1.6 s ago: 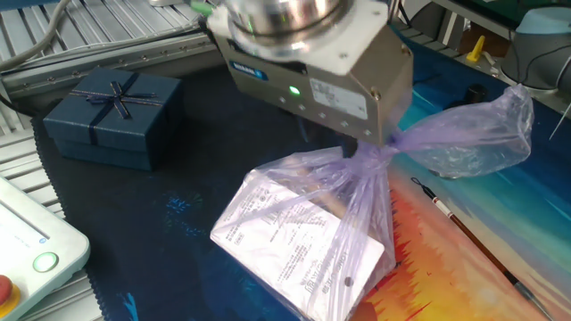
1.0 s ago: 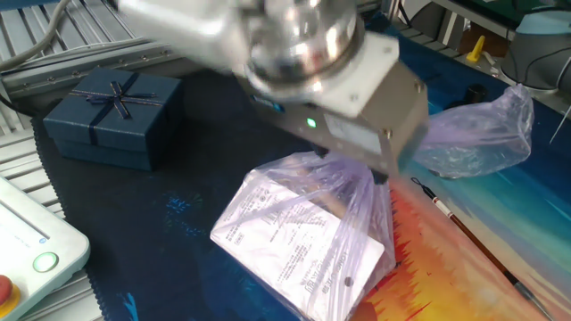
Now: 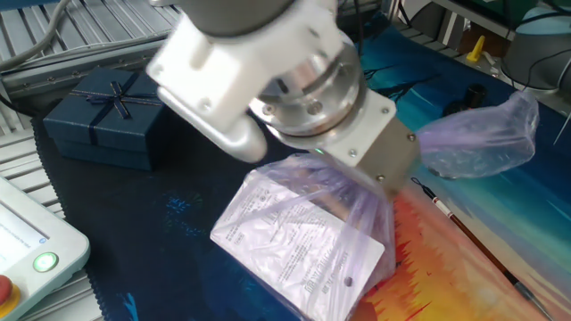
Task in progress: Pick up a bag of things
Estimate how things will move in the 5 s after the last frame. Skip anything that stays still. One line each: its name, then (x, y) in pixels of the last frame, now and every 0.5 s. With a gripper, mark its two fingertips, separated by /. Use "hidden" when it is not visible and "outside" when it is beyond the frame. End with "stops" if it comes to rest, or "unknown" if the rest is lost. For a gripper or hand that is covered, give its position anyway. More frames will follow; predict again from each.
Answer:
purple plastic bag with box inside: (337, 212) (337, 214) (337, 216) (337, 218) (336, 220) (335, 223) (342, 220) (351, 214) (365, 202) (383, 185) (398, 168)
robot gripper: (328, 167)/(376, 193) (337, 168)/(380, 194) (345, 169)/(384, 196) (352, 172)/(384, 195) (359, 177)/(381, 194) (367, 182)/(378, 192) (375, 177)/(386, 186) (385, 170)/(395, 178) (397, 150)/(407, 158) (406, 130)/(416, 138) (411, 106)/(421, 114)

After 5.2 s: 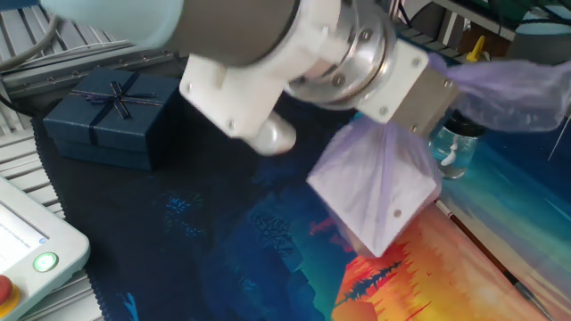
purple plastic bag with box inside: (404, 161) (413, 138) (420, 118) (423, 108) (425, 103) (425, 99) (424, 96) (404, 93) (383, 89) (379, 82) (372, 78)
robot gripper: (413, 95)/(423, 103) (427, 62)/(438, 69) (437, 41)/(448, 46) (441, 30)/(452, 35) (441, 23)/(452, 28) (440, 17)/(452, 22) (437, 13)/(449, 19) (415, 9)/(426, 14) (393, 4)/(404, 9) (382, 1)/(393, 4) (379, 0)/(390, 4)

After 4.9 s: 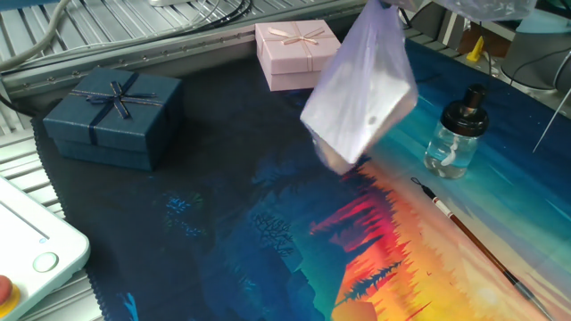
purple plastic bag with box inside: (372, 78) (374, 78) (374, 78) (375, 79) (369, 76) (364, 74) (364, 77) (365, 88) (363, 90) (360, 92) (356, 97)
robot gripper: (379, 0)/(391, 4) (378, 0)/(389, 4) (377, 0)/(389, 4) (378, 0)/(389, 3) (374, 0)/(385, 2) (370, 0)/(382, 2) (370, 0)/(382, 3) (368, 11)/(380, 16) (366, 13)/(378, 18) (363, 16)/(374, 21) (359, 22)/(370, 28)

